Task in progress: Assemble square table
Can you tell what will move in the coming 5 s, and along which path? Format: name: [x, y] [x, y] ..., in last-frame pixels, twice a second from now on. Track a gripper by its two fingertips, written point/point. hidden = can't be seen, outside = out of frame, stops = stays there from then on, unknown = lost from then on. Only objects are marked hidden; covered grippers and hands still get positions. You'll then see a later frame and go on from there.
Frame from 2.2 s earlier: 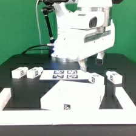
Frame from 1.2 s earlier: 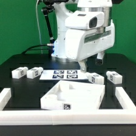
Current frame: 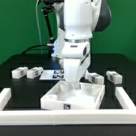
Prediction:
white square tabletop: [74, 96] [74, 98] [75, 98] [83, 99] [92, 99] [94, 100] stops
gripper: [78, 89]/[82, 82] [80, 86]/[80, 86] [80, 86]/[80, 86] [86, 87]/[86, 87] [88, 88]/[88, 87] [90, 88]/[90, 88] [91, 90]/[89, 86] [91, 92]/[89, 85] [93, 89]/[92, 82] [115, 78]/[119, 73] [114, 78]/[125, 73]

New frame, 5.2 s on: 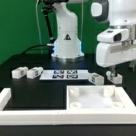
white table leg with tags: [115, 77] [115, 77] [115, 77] [115, 77] [115, 77] [114, 77] [112, 77] [112, 62] [114, 58] [117, 58] [119, 61]
gripper: [117, 76]/[130, 72] [117, 76]/[131, 73] [117, 76]/[131, 74] [111, 75]/[125, 73] [111, 78]/[125, 77] [108, 80]/[121, 79] [111, 80]/[118, 79] [115, 70]/[122, 70] [111, 59]/[119, 59] [112, 54]/[121, 54] [118, 57]/[127, 57]

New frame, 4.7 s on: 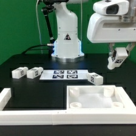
white table leg with tags: [118, 58] [120, 64] [115, 68] [109, 72] [115, 81] [119, 87] [120, 92] [120, 93] [116, 93] stops
gripper: [115, 56]/[124, 55] [118, 61]/[127, 60] [112, 59]/[123, 58] [102, 64]/[112, 63] [110, 76]/[121, 75] [115, 83]/[125, 81] [116, 87]/[125, 85] [116, 89]/[125, 88] [111, 90]/[130, 87] [109, 90]/[131, 87] [98, 89]/[120, 85]

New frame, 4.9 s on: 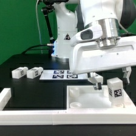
white table leg with tags: [116, 93] [114, 93] [116, 93] [118, 92] [119, 93] [119, 94] [118, 93] [118, 93] [118, 93] [119, 93] [120, 94]
gripper: [100, 89]/[122, 85] [104, 91]/[127, 85] [112, 90]/[131, 85] [114, 89]/[126, 87] [111, 90]/[123, 91] [111, 88]/[120, 92] [110, 87]/[125, 92] [108, 88]/[134, 89] [112, 89]/[132, 87] [114, 88]/[126, 88] [114, 87]/[123, 90]

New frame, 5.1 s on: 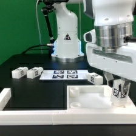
gripper: [114, 87]/[122, 90] [112, 86]/[123, 93] [110, 87]/[133, 91] [106, 91]/[132, 90] [113, 91]/[125, 91] [112, 90]/[122, 92] [115, 89]/[118, 93] [111, 88]/[131, 94] [108, 91]/[133, 92] [114, 91]/[126, 92] [115, 90]/[125, 92]

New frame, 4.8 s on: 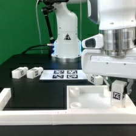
gripper: [114, 91]/[125, 93] [119, 90]/[124, 95] [119, 89]/[129, 96] [114, 90]/[135, 96] [110, 92]/[135, 91] [113, 93]/[128, 92] [114, 92]/[125, 93] [117, 91]/[122, 95] [119, 91]/[121, 95] [122, 91]/[120, 97] [123, 90]/[120, 100]

